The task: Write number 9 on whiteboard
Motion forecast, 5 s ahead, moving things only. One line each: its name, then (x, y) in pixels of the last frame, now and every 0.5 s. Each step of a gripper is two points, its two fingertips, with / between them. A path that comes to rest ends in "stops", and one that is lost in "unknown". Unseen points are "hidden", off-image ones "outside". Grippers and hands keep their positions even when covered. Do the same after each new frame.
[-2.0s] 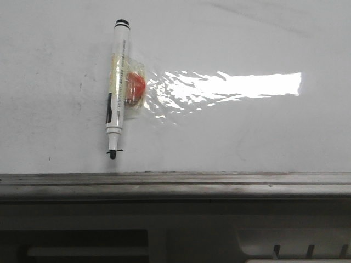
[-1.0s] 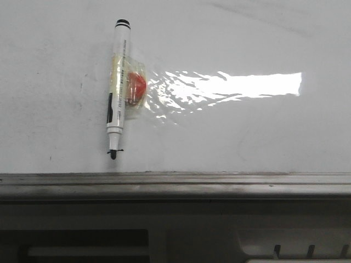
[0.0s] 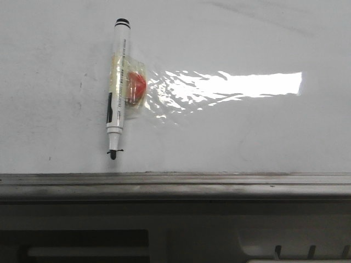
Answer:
white marker with taped red magnet: (122, 88) (122, 88) (122, 88) (130, 87) (148, 86) (165, 85) (171, 82) (173, 86) (308, 68) (235, 16) (228, 6)
left gripper: outside outside (90, 100)/(55, 114) (135, 108)/(108, 115) (145, 134)/(116, 130) (154, 160)/(124, 145) (159, 163)/(129, 144) (158, 157)/(128, 140) outside outside outside
right gripper: outside outside outside outside outside outside (129, 44)/(184, 44) (146, 59)/(190, 55) (291, 23)/(290, 23) outside outside

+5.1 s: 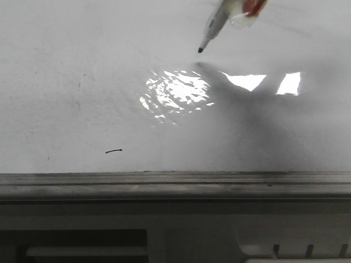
white marker with taped red magnet: (233, 7) (224, 23) (226, 18) (225, 71) (225, 70) (222, 49) (206, 41) (196, 47) (190, 61) (166, 60) (134, 67)
left gripper: outside outside outside outside outside outside outside (140, 122)/(124, 100) (177, 120)/(155, 110) (175, 120)/(146, 113) (155, 123)/(124, 117)
right gripper: outside (212, 13)/(233, 12) (220, 1)/(241, 0) (216, 56)/(239, 54) (216, 55)/(239, 53) (210, 30)/(235, 28) (190, 17)/(219, 13) (174, 24)/(205, 17) (160, 42)/(193, 34) (135, 43)/(170, 33) (120, 44)/(156, 33)

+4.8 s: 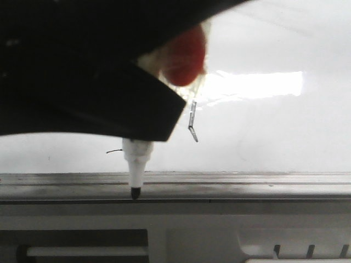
white marker with taped red magnet: (152, 59) (106, 78) (94, 77) (113, 62) (127, 62) (133, 65) stops
left gripper: (173, 121)/(140, 114) (127, 126)/(100, 120) (110, 108)/(86, 107) (125, 89)/(102, 89) (142, 75)/(118, 79) (156, 60)/(114, 71) (164, 47)/(95, 65) outside outside outside outside

